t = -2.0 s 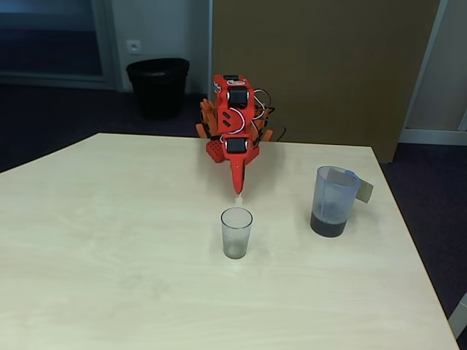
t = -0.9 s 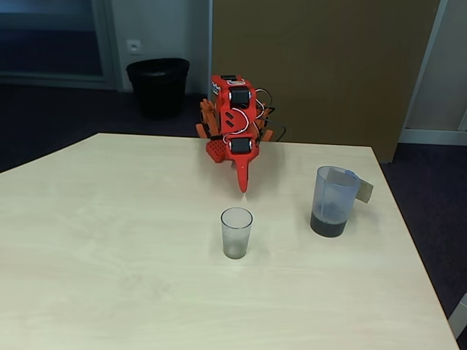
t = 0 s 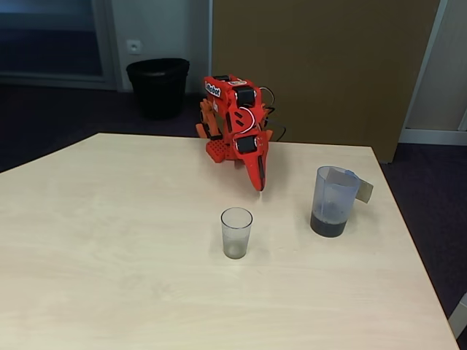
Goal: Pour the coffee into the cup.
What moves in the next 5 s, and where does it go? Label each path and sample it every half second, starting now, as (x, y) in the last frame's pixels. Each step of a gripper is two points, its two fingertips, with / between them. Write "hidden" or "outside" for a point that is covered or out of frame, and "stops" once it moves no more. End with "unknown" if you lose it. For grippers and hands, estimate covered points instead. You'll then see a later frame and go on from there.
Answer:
gripper: (261, 193)/(261, 193) (295, 181)/(295, 181) (318, 165)/(318, 165) (326, 162)/(323, 164) (338, 159)/(330, 167) (343, 159)/(335, 167) (349, 160)/(341, 167) (346, 163)/(339, 171) (343, 177)/(336, 184) (355, 181)/(349, 188) (363, 186)/(356, 193)

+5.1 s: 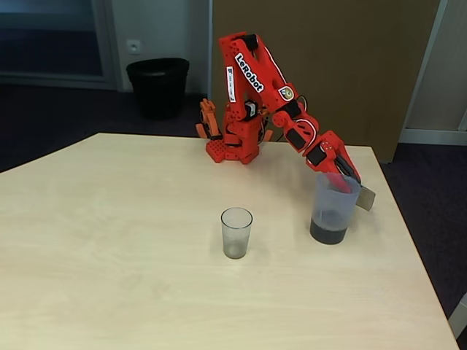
translucent blue pitcher: (337, 206) (339, 210) (338, 213) (325, 213) (313, 207) (301, 202) (297, 196) (294, 195) (295, 197) (298, 200) (299, 200)
gripper: (363, 188)/(357, 195) (367, 197)/(363, 200) (366, 199)/(366, 199) (347, 206)/(347, 206) (346, 198)/(345, 198) (342, 193)/(341, 193) (340, 180)/(339, 181) (335, 176)/(334, 176) (334, 174)/(333, 175) (334, 175)/(333, 176) (329, 176)/(329, 177)

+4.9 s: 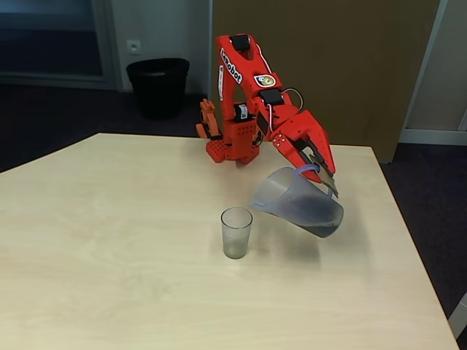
translucent blue pitcher: (300, 201) (298, 198) (296, 196) (297, 193) (298, 191) (298, 189) (298, 186) (296, 183) stops
gripper: (333, 173)/(332, 174) (323, 174)/(323, 175) (321, 169)/(320, 169) (322, 160)/(322, 161) (318, 158)/(317, 159) (317, 158)/(316, 158) (312, 152)/(311, 153) (309, 149)/(309, 150) (306, 147)/(305, 148) stops

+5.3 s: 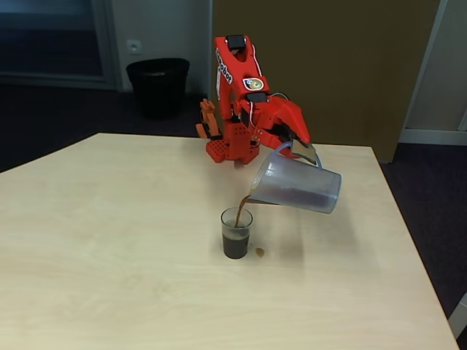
translucent blue pitcher: (296, 181) (292, 185) (287, 193) (296, 199) (316, 201) (343, 219) (350, 228) (353, 236) (351, 242) stops
gripper: (306, 144)/(306, 145) (306, 144)/(306, 145) (311, 161)/(310, 162) (331, 180)/(330, 180) (359, 188)/(359, 189) (379, 209)/(379, 209) (387, 224)/(387, 224) (390, 223)/(389, 223) (385, 230)/(384, 231) (385, 232)/(379, 236) (373, 236)/(367, 240)

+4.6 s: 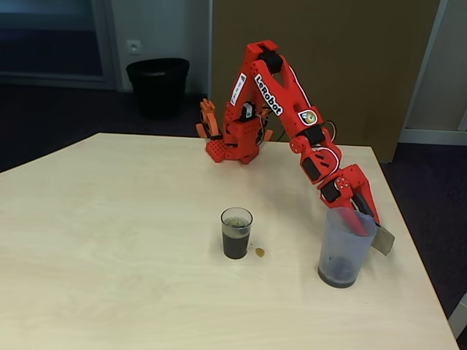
gripper: (383, 233)/(377, 237) (372, 234)/(366, 238) (367, 222)/(361, 226) (347, 208)/(341, 211) (314, 194)/(312, 194) (269, 201)/(269, 201) (243, 198)/(243, 198) (233, 194)/(233, 194) stops

